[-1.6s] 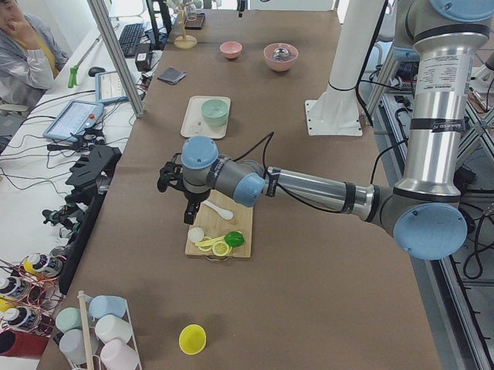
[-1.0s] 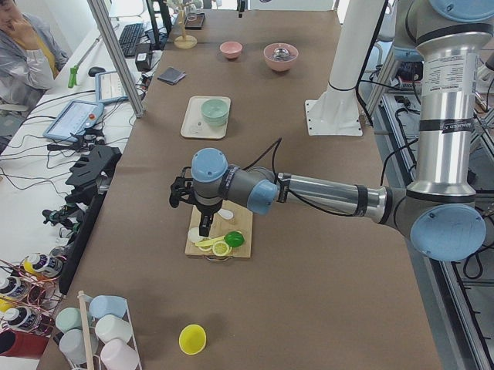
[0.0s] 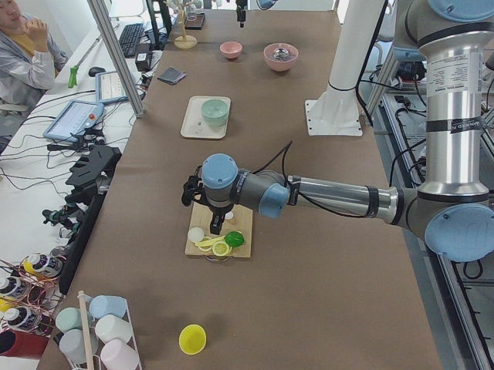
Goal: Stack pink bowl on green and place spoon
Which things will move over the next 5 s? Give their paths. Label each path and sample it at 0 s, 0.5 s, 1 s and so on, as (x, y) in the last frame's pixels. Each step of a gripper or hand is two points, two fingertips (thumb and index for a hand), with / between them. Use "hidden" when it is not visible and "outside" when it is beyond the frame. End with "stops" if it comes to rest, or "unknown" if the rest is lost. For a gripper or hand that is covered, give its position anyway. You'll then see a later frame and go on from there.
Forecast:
small pink bowl: (231, 50) (231, 50) (231, 50) (229, 50) (223, 51) (220, 57) (222, 75) (223, 85) (222, 93) (222, 100) (219, 104)
left gripper: (213, 233)/(216, 234) (212, 230)/(215, 231) (211, 227)/(214, 228) (209, 222)/(212, 223) (206, 211)/(209, 213) (204, 204)/(207, 206) stops
right gripper: (241, 28)/(243, 27) (237, 35)/(239, 34) (233, 42)/(235, 40) (229, 47)/(230, 46) (223, 48)/(225, 46) (221, 54)/(222, 52) (225, 71)/(228, 69) (227, 81)/(229, 80) (227, 88)/(228, 86) (226, 95)/(228, 93) (224, 93)/(228, 90)
person's hand: (26, 29)/(28, 21) outside outside outside outside outside (9, 30)/(2, 23) stops

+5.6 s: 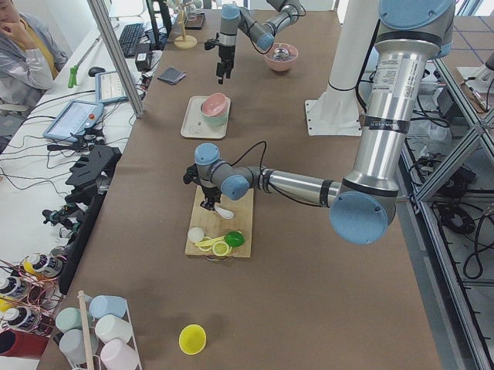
white spoon: (220, 210) (221, 207) hidden hidden hidden (210, 109) stops
left gripper: (203, 207)/(211, 210) (204, 205)/(209, 206) (201, 165)/(205, 166) (197, 120)/(200, 121) (199, 109)/(202, 110) (200, 109)/(203, 109) (204, 142)/(207, 143) (209, 188)/(213, 189) (215, 234)/(219, 235) (217, 250)/(221, 251) (218, 256)/(221, 258)
right gripper: (220, 84)/(228, 79) (217, 69)/(225, 64) (218, 53)/(224, 48) (218, 37)/(223, 33) (220, 36)/(225, 32) (222, 35)/(226, 32) (224, 33)/(227, 29) (227, 28)/(229, 25) (229, 23)/(231, 21) stops

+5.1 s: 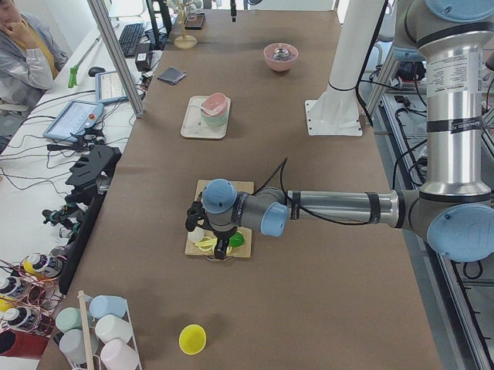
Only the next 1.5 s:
left gripper: (218, 257)/(222, 259) (217, 251)/(221, 253) (217, 245)/(220, 247) (216, 239)/(219, 241)
person's hand: (10, 30)/(2, 24) (11, 28)/(4, 19) (11, 25)/(6, 14) (12, 23)/(8, 9)

